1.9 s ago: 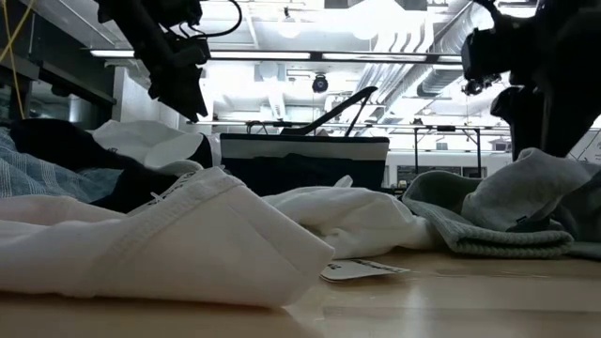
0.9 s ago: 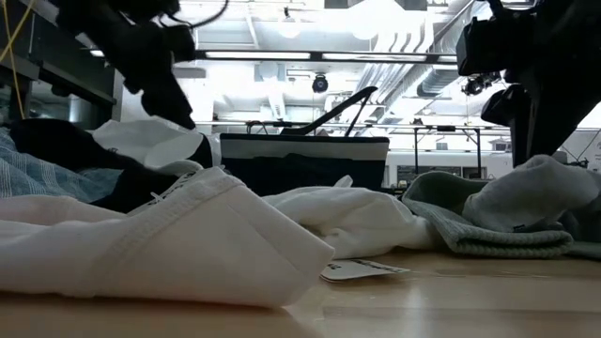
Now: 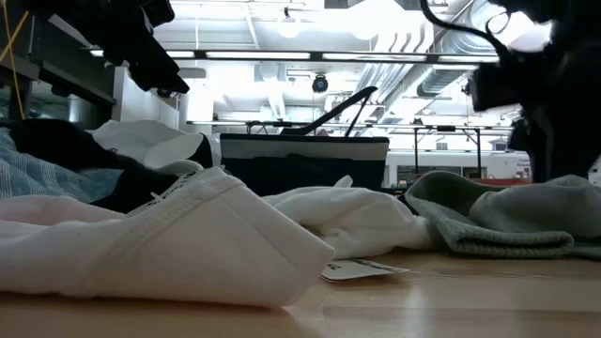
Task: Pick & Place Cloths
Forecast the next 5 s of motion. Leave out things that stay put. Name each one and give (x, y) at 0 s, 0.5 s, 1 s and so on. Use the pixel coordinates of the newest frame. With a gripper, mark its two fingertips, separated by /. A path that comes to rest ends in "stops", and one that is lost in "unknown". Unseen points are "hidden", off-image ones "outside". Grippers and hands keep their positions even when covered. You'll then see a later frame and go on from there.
grey socks: (545, 210) (547, 215) (548, 186) (521, 150) (485, 122) (477, 122) (483, 150) (485, 176) hidden hidden hidden
robot's right gripper: (554, 200)/(543, 205) (583, 225)/(580, 226) (561, 176)/(561, 176) (498, 88)/(498, 88) (458, 74)/(459, 74) (458, 80)/(458, 80) (467, 113)/(467, 113) (467, 151)/(467, 151) (469, 188)/(469, 188) (472, 208)/(473, 208) (452, 189)/(474, 188)

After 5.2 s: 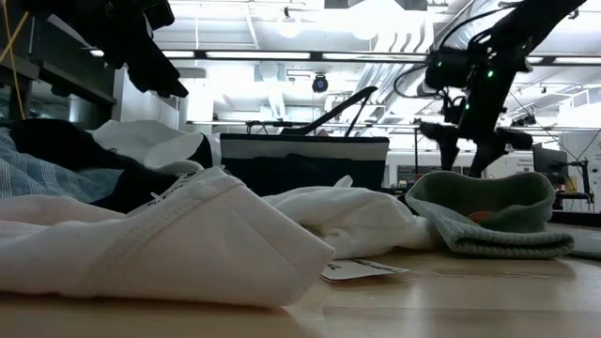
green knit beanie: (492, 217) (492, 217) (492, 217) (492, 217) (492, 223) (486, 208) (477, 179) (445, 135) (439, 127) (469, 154) (481, 180)
robot's right gripper: (445, 176)/(469, 178) (433, 147)/(447, 159) (495, 128)/(478, 145) (560, 181)/(511, 184) (533, 238)/(488, 227) (517, 241)/(515, 241) (467, 143)/(466, 143) (455, 88)/(455, 89) (452, 85)/(452, 85) (490, 120)/(490, 120) (491, 161)/(492, 161)

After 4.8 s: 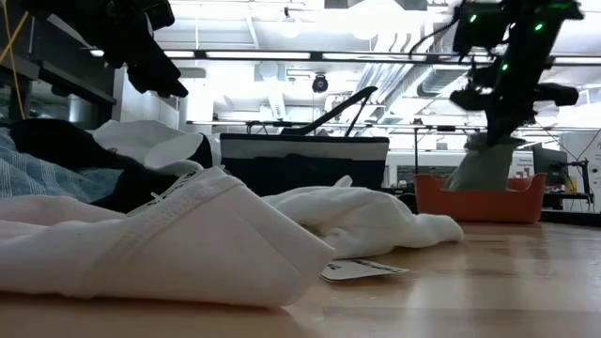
green knit beanie: (483, 172) (479, 192) (475, 196) (470, 195) (468, 190) (471, 192) (474, 193) hidden (472, 193) stops
robot's right gripper: (494, 143)/(494, 143) (476, 187)/(476, 186) (464, 207)/(466, 207) (445, 184)/(464, 184) (447, 159)/(469, 159) (447, 179)/(467, 177) (464, 184)/(464, 184) (479, 203)/(480, 203) (459, 187)/(480, 187) (433, 144)/(452, 155) (428, 140)/(431, 153)

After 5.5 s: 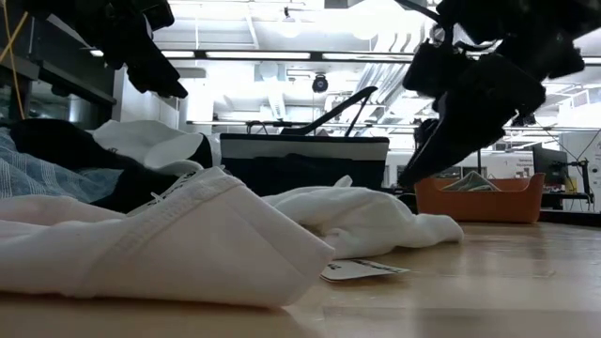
white cloth with tag: (347, 221) (347, 221) (348, 220) (344, 199) (318, 154) (295, 107) (278, 63) (297, 38) (293, 30) (280, 36) (327, 41)
robot's left gripper: (185, 94)/(176, 78) (185, 94)/(176, 78) (185, 94)/(176, 78) (185, 94)/(176, 78) (190, 88)/(182, 72) (207, 80)/(200, 63) (228, 75)/(222, 60) (241, 24)/(227, 1) (264, 4)/outside outside outside
robot's right gripper: (409, 176)/(400, 184) (407, 240)/(392, 235) (420, 256)/(416, 253) (389, 186)/(389, 186) (355, 48)/(355, 48) outside outside outside outside outside outside

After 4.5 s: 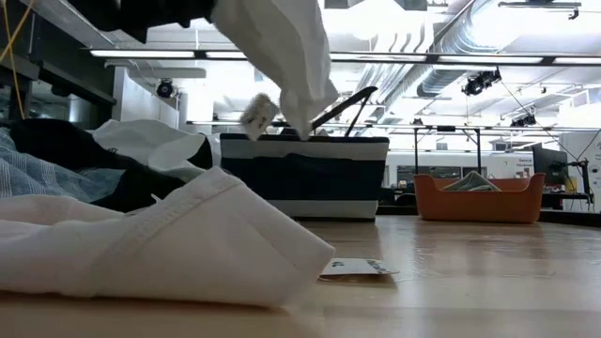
white cloth with tag: (280, 36) (327, 41) (332, 43) (329, 45) (306, 49) (254, 58) (223, 53) (156, 73) (153, 101) (150, 129) (148, 146)
robot's left gripper: outside outside outside outside outside outside outside (175, 22)/(175, 22) (177, 69)/(177, 69) (170, 114)/(170, 114) (170, 134)/(170, 134)

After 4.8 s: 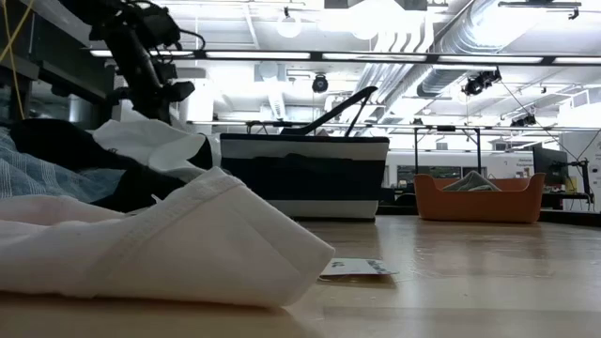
robot's left gripper: (168, 130)/(168, 130) (169, 151)/(169, 151) (168, 175)/(168, 175) (161, 159)/(173, 162) (159, 131)/(174, 131) (163, 104)/(174, 96) (175, 83)/(177, 69) (185, 74)/(187, 58) (181, 76)/(183, 58) (180, 77)/(182, 60) (177, 81)/(180, 63)
robot's right gripper: outside outside outside outside outside outside/(325, 4) (233, 54)/(255, 67) (219, 77)/(242, 97) (200, 56)/(234, 95) (187, 91)/(219, 127) (187, 132)/(218, 154)

